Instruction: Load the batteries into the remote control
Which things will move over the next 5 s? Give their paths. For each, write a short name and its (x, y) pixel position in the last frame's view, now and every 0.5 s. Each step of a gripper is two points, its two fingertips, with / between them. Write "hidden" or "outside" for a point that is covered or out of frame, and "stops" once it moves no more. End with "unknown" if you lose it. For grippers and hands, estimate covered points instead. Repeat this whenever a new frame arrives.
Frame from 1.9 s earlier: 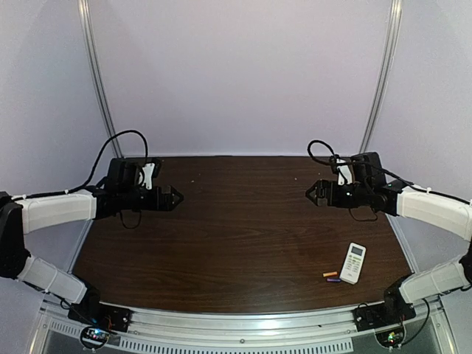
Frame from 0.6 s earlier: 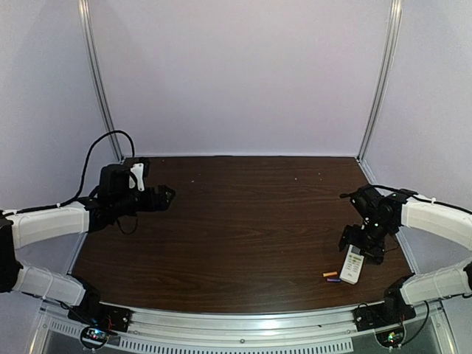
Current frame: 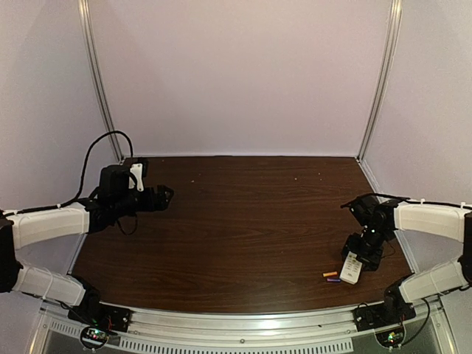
white remote control: (353, 263) (358, 261) (315, 214) (272, 168) (252, 163) (251, 164) (253, 165) (249, 167) (247, 174) (257, 189) (260, 187)
left gripper: (174, 193)/(172, 190) (174, 194)/(172, 191) (201, 197)/(191, 188) (227, 201)/(211, 185) (254, 197)/(235, 181) (252, 188)/(241, 180) (251, 185)/(242, 179) (246, 183)/(238, 177) (241, 187)/(235, 178) (248, 201)/(245, 192) (247, 203)/(245, 191)
right gripper: (344, 260)/(364, 269) (350, 255)/(368, 263) (308, 210)/(320, 212) (266, 164)/(271, 160) (247, 160)/(253, 157) (246, 161)/(252, 159) (247, 163)/(253, 160) (254, 164)/(262, 167) (262, 164)/(275, 181) (260, 169)/(274, 187) (265, 176)/(273, 183)

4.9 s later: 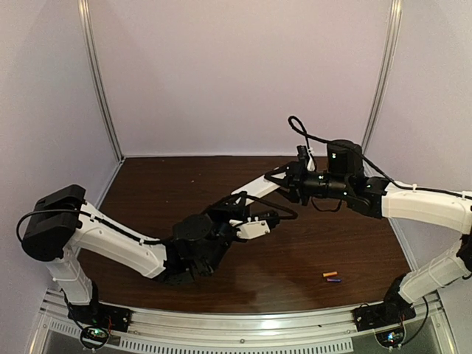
white remote control: (259, 187) (265, 184) (283, 164) (290, 155) (282, 163) (273, 172) (273, 171) (274, 166) (273, 169) (274, 171) (277, 170)
white battery cover: (241, 195) (248, 192) (265, 172) (270, 164) (262, 173) (254, 184) (254, 183) (254, 178) (254, 181) stops
left gripper: (247, 202)/(246, 192) (250, 206)/(241, 185) (251, 194)/(233, 174) (242, 187)/(229, 176) (250, 183)/(245, 178) (257, 184)/(255, 181) (257, 182)/(255, 180) (258, 181)/(256, 179) (261, 179)/(259, 178) (264, 178)/(262, 177) (265, 177)/(263, 177)
right gripper: (264, 176)/(273, 184) (271, 173)/(276, 177) (289, 155)/(292, 157) (295, 146)/(298, 148) (287, 154)/(290, 156) (277, 163)/(280, 164) (276, 161)/(279, 162) (279, 156)/(282, 157) (278, 159)/(280, 161) stops

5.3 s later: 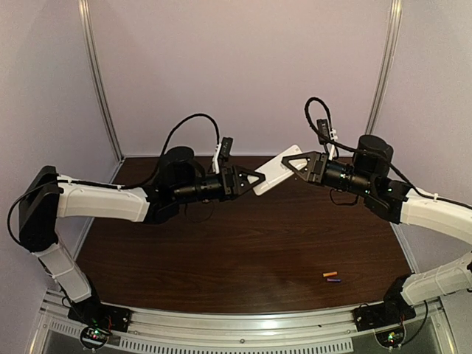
white remote control: (278, 170) (280, 167) (281, 167) (283, 166) (284, 167) (285, 168) (287, 166) (288, 166) (291, 162) (291, 162) (284, 171)
white battery cover: (259, 182) (259, 181) (260, 180) (262, 179) (263, 181) (264, 181) (264, 180) (265, 179) (269, 175) (270, 173) (264, 184)
right gripper: (282, 160)/(285, 161) (284, 158)/(287, 159) (285, 157)/(288, 159) (286, 157)/(289, 159) (287, 158)/(290, 159) (288, 158)/(291, 159) (291, 156)/(294, 158) (293, 156)/(296, 157) (296, 152)/(298, 154) (295, 152)/(298, 154) (287, 162)/(290, 162)

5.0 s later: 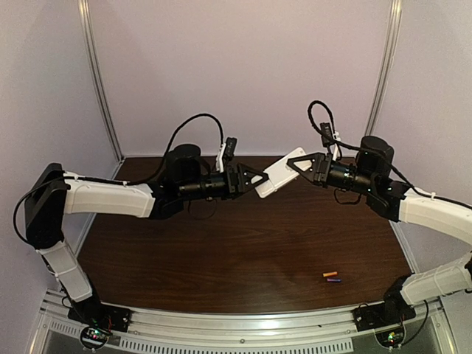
white remote control: (283, 172) (282, 173) (284, 172) (286, 171) (286, 170) (285, 169) (284, 169) (285, 169) (287, 167) (296, 165) (314, 163)
white battery cover: (263, 185) (265, 188) (266, 186) (268, 184) (269, 184) (267, 183) (266, 182) (267, 181) (267, 181) (260, 180) (239, 175)
left gripper: (268, 177)/(265, 176) (268, 181)/(265, 180) (267, 184)/(265, 182) (267, 186)/(265, 184) (267, 185)/(265, 184) (268, 186)/(266, 185) (267, 184)/(265, 183) (266, 184)/(264, 183) (264, 184)/(263, 183) (258, 183)/(257, 181) (243, 177)/(241, 175)
right gripper: (286, 162)/(289, 163) (285, 164)/(288, 164) (287, 163)/(290, 164) (288, 161)/(291, 162) (289, 161)/(292, 162) (287, 160)/(290, 161) (287, 160)/(290, 161) (288, 159)/(291, 160) (290, 158)/(293, 159) (300, 156)/(303, 158) (318, 154)/(321, 155)

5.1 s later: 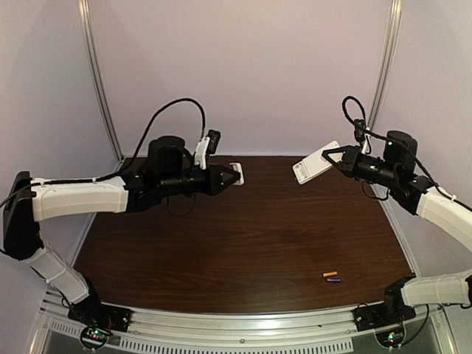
white remote control: (318, 162) (319, 177) (325, 186) (337, 192) (345, 193) (345, 193) (346, 194) (345, 195) (341, 195) (334, 197) (321, 209)
white battery cover: (235, 174) (212, 228) hidden (218, 246) (218, 246) hidden hidden hidden hidden hidden hidden
orange battery: (330, 274) (330, 274) (330, 274) (330, 274) (330, 274) (330, 274) (330, 274) (325, 274) (299, 274) (272, 275) (252, 282)
left gripper: (240, 176)/(238, 173) (213, 233)/(211, 231) (226, 255)/(222, 250) (259, 257)/(256, 251) (307, 270)/(306, 260) (313, 273)/(313, 264) (320, 277)/(319, 268) (321, 278)/(320, 272) (294, 277)/(293, 272) (267, 278)/(267, 273) (248, 285)/(247, 280)
right gripper: (322, 153)/(324, 155) (322, 167)/(325, 169) (328, 177)/(331, 178) (339, 183)/(342, 184) (347, 184)/(350, 185) (348, 184)/(350, 186) (348, 185)/(351, 186) (348, 185)/(351, 187) (344, 186)/(347, 187) (338, 187)/(341, 189) (323, 198)/(326, 200)

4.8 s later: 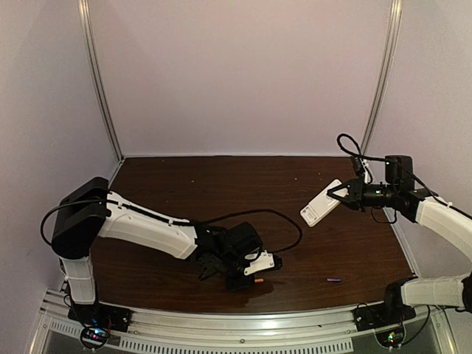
white remote control: (324, 203) (317, 216) (318, 223) (312, 232) (298, 243) (285, 248) (277, 249) stops
orange battery: (257, 281) (248, 282) (248, 282) hidden (274, 267) (276, 268) (277, 271) (276, 270) (275, 270) (274, 270) (271, 271)
left gripper: (252, 284)/(251, 279) (244, 286)/(243, 281) (244, 285)/(243, 280) (246, 284)/(245, 278) (262, 275)/(262, 270) (272, 271)/(272, 266) (273, 273)/(273, 268) (272, 273)/(272, 267) (271, 272)/(271, 267) (269, 272)/(270, 267) (267, 273)/(268, 268)
right gripper: (327, 192)/(330, 194) (319, 205)/(322, 206) (319, 212)/(322, 214) (312, 221)/(315, 223) (296, 232)/(298, 233) (282, 236)/(285, 238) (274, 236)/(277, 238) stops

